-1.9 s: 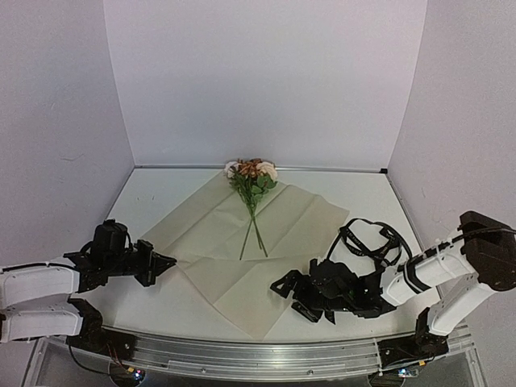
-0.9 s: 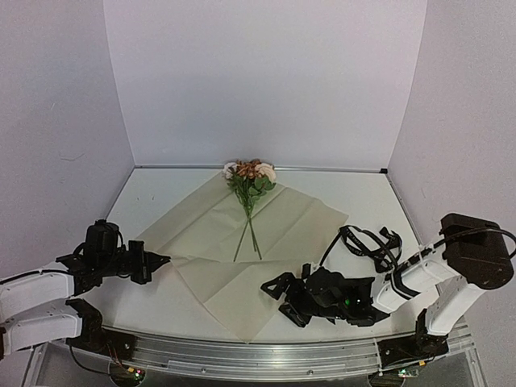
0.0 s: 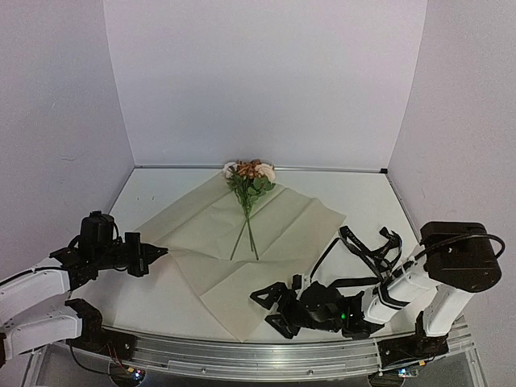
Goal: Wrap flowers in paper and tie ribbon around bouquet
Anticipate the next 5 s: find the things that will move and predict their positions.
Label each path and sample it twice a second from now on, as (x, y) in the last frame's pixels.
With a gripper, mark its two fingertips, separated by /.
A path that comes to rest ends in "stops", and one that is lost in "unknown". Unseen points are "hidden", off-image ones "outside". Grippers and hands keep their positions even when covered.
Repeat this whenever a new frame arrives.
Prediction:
peach and green wrapping paper: (237, 247) (236, 242) (234, 243) (232, 243) (233, 243) (235, 241) (235, 240) (235, 240) (232, 232) (228, 226) (227, 225)
left gripper: (169, 249)/(168, 252) (169, 252)/(168, 255) (172, 264)/(171, 278) (176, 264)/(170, 291) (201, 275)/(190, 294) (211, 279)/(210, 283) (211, 279)/(206, 289) (209, 279)/(200, 295) (205, 238)/(192, 251) (206, 207)/(193, 217) (217, 222)/(208, 229)
right gripper: (250, 296)/(265, 318) (241, 296)/(253, 313) (245, 306)/(247, 310) (241, 307)/(243, 310) (242, 308)/(243, 311) (258, 289)/(274, 307) (260, 290)/(269, 302) (260, 292)/(262, 296) (264, 267)/(266, 270) (264, 220)/(266, 223) (264, 220)/(267, 224)

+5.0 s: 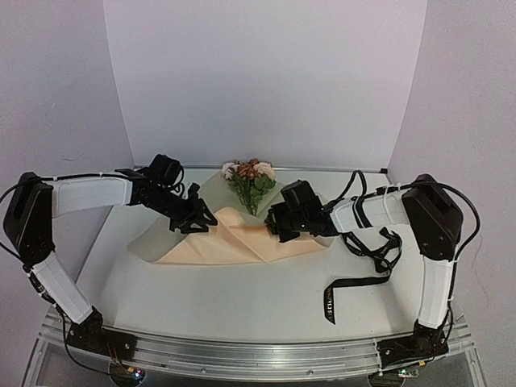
left gripper: (218, 223)/(209, 230) (223, 228)/(215, 234) (228, 227)/(219, 232) (228, 228)/(220, 233) (228, 227)/(221, 231) (228, 227)/(221, 231) (226, 229)/(219, 234) (223, 232)/(216, 237) (220, 236)/(212, 241) (214, 241)/(207, 246) (208, 246)/(201, 252)
right gripper: (264, 220)/(267, 224) (268, 207)/(282, 222) (277, 212)/(298, 227) (288, 227)/(289, 246) (290, 240)/(291, 259) (286, 229)/(290, 247) (283, 226)/(287, 244) (280, 225)/(284, 245) (277, 225)/(280, 245) (270, 232)/(272, 250) (262, 237)/(264, 254)

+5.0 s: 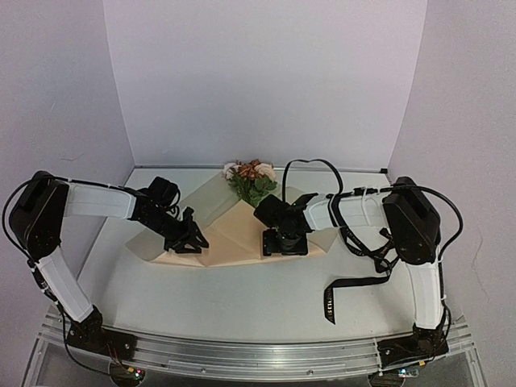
left gripper: (209, 246)/(202, 252) (200, 254)/(193, 259) (197, 250)/(190, 256) (183, 254)/(176, 261) (169, 258)/(161, 267) (155, 262)/(147, 273) (155, 261)/(152, 266) (158, 249)/(156, 252) (161, 244)/(159, 247) (154, 258)/(153, 261) (150, 259)/(149, 262)
right gripper: (264, 238)/(265, 255) (244, 223)/(245, 241) (239, 234)/(242, 252) (240, 236)/(242, 254) (241, 238)/(243, 256) (241, 240)/(244, 258) (241, 240)/(244, 258) (237, 238)/(239, 256) (233, 238)/(236, 256) (227, 241)/(230, 257) (209, 252)/(212, 262)

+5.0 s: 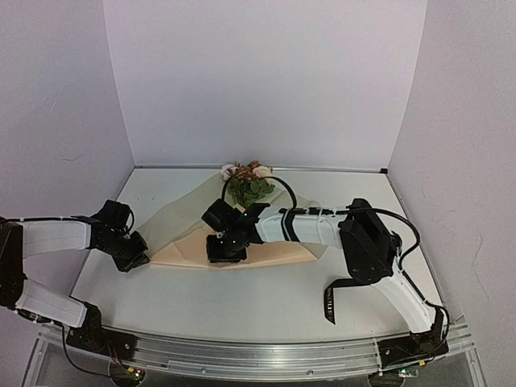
peach and green wrapping paper: (226, 226) (231, 221) (241, 218) (251, 219) (257, 224) stops
left gripper: (150, 259)/(148, 262) (163, 228)/(163, 232) (191, 202)/(190, 205) (217, 205)/(216, 208) (254, 226)/(253, 229) (257, 232)/(256, 235) (257, 231)/(256, 235) (243, 216)/(236, 222) (231, 212)/(225, 218) (220, 212)/(216, 217) (210, 211)/(206, 216)
right gripper: (208, 252)/(211, 262) (208, 249)/(212, 259) (216, 239)/(220, 246) (240, 220)/(243, 224) (267, 229)/(271, 234) (258, 211)/(271, 224) (251, 215)/(260, 225) (262, 224)/(266, 229) (265, 224)/(267, 228) (264, 221)/(266, 225) (263, 218)/(265, 222)

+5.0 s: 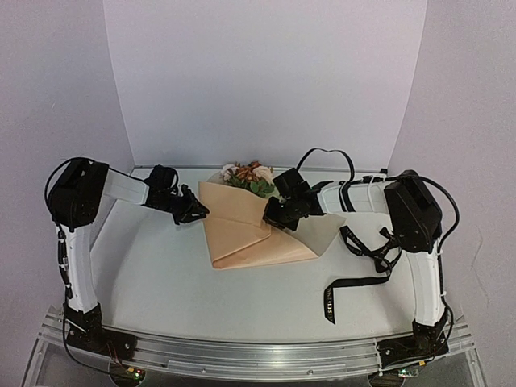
left gripper: (210, 211)/(206, 216) (215, 247)/(213, 252) (205, 250)/(203, 255) (212, 236)/(209, 240) (206, 259)/(204, 262) (218, 259)/(216, 262) (236, 249)/(234, 253) (250, 243)/(248, 247) (251, 243)/(248, 247) (251, 245)/(249, 249) (252, 247)/(250, 251)
right gripper: (263, 218)/(265, 222) (262, 219)/(264, 223) (262, 235)/(264, 239) (257, 223)/(260, 227) (257, 226)/(259, 230) (267, 239)/(274, 244) (282, 255)/(296, 262) (293, 264)/(310, 274) (290, 258)/(303, 268) (288, 259)/(298, 268) (287, 261)/(293, 269)

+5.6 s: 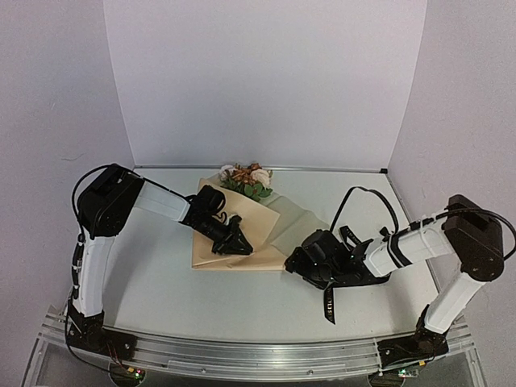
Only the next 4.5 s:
left gripper: (253, 250)/(251, 254) (253, 250)/(250, 254) (252, 249)/(250, 253) (252, 249)/(250, 253) (253, 249)/(250, 253) (255, 248)/(251, 254) (259, 253)/(256, 258) (258, 259)/(253, 265) (261, 259)/(255, 266) (261, 266)/(255, 272)
right gripper: (285, 264)/(287, 270) (288, 262)/(293, 272) (290, 261)/(298, 273) (288, 261)/(295, 272) (293, 268)/(295, 271) (296, 264)/(298, 267) (299, 268)/(302, 271) (296, 259)/(298, 262) (297, 261)/(298, 264) (289, 255)/(292, 258)

